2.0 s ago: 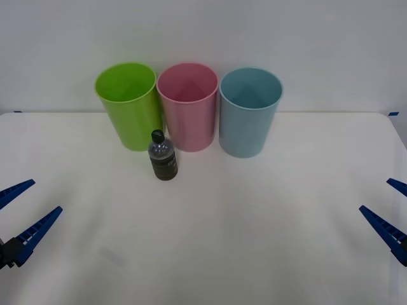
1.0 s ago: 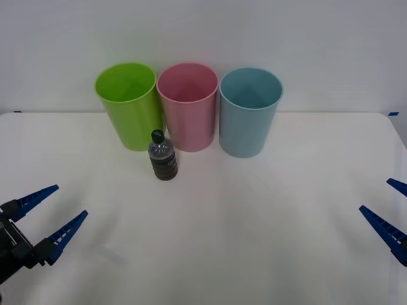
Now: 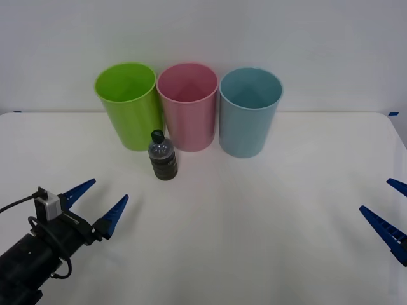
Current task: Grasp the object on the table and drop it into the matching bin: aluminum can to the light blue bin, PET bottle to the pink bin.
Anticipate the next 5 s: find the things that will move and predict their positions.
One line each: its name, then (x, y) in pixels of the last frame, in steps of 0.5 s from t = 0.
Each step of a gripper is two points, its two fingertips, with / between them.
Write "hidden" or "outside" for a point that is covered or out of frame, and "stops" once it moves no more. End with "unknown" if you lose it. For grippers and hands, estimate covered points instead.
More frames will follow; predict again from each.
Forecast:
plastic bottle with dark drink: (163, 156) (163, 156) (163, 156) (163, 156) (163, 156) (163, 156) (163, 156) (156, 157) (144, 159) (133, 161) (116, 160)
robot's left gripper: (125, 197)/(95, 182) (147, 186)/(116, 174) (158, 177)/(127, 167) (171, 169)/(140, 159) (173, 162)/(142, 154) (178, 159)/(147, 151) (180, 156)/(149, 148) (171, 154)/(157, 150) (166, 153)/(160, 152) (142, 156)/(136, 155) (123, 158)/(117, 156)

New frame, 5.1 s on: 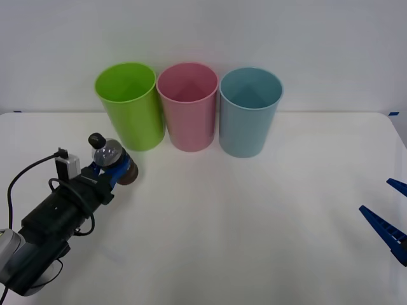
plastic bottle with dark drink: (113, 160) (115, 136) (111, 98) (118, 62) (150, 41) (169, 33) (176, 33) (184, 120) hidden hidden hidden
robot's left gripper: (123, 157)/(117, 155) (127, 134)/(120, 132) (125, 96)/(119, 94) (131, 60)/(125, 59) (165, 39)/(159, 38) (183, 33)/(176, 31) (187, 35)/(180, 32) (203, 39)/(170, 29) (192, 44)/(159, 34) (153, 66)/(123, 55) (128, 108)/(101, 91)

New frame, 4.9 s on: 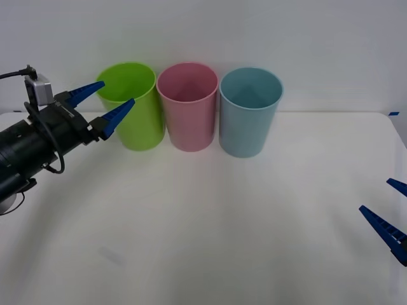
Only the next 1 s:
robot's left gripper: (131, 103)/(103, 86) (109, 142)/(85, 120) (79, 177)/(56, 150)

